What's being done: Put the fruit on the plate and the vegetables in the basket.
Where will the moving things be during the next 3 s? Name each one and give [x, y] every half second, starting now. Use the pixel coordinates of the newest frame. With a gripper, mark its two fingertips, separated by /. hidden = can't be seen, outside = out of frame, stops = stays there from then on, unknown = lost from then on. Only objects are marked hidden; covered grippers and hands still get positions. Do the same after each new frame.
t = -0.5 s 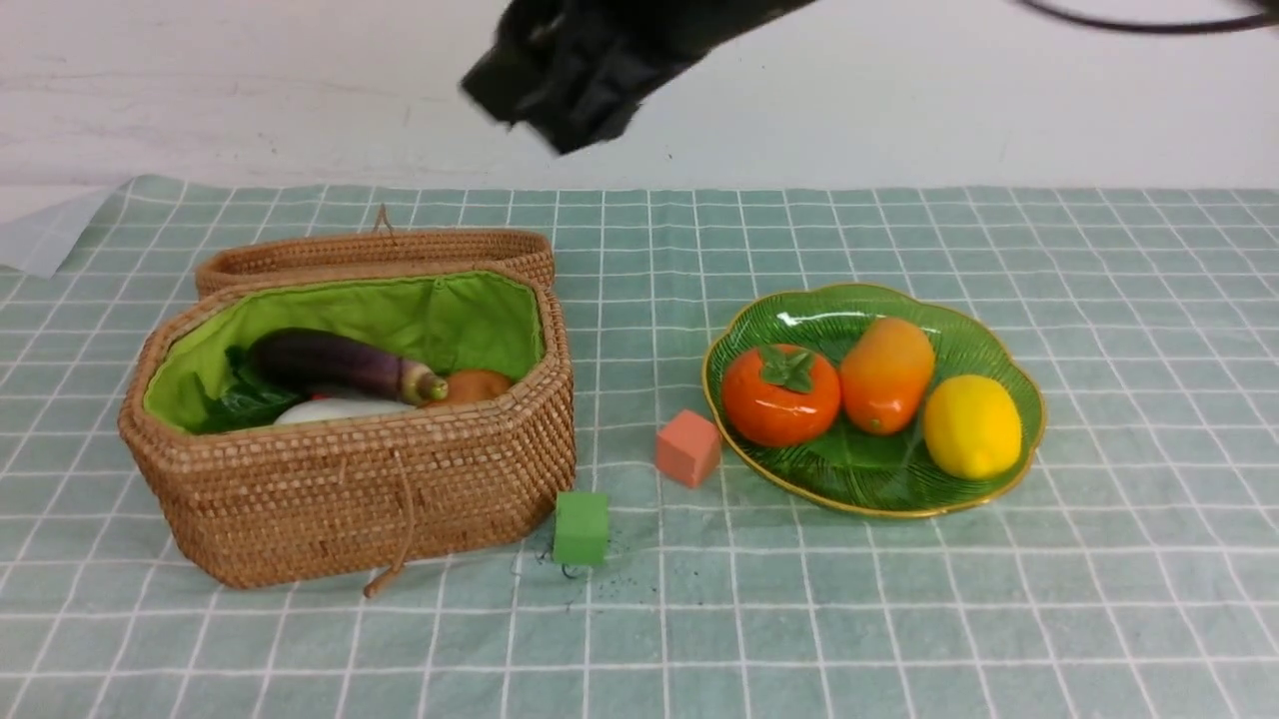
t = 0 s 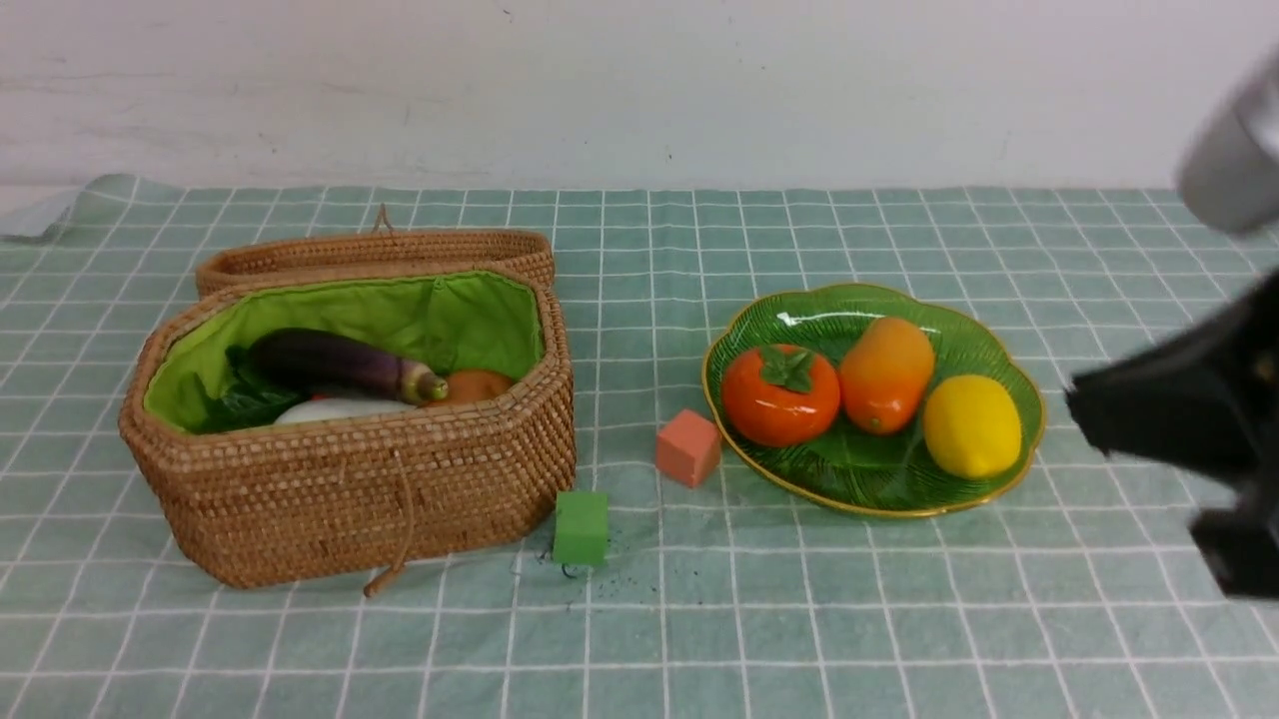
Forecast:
robot's right gripper: [1103, 425]/[1103, 425] outside outside outside stops

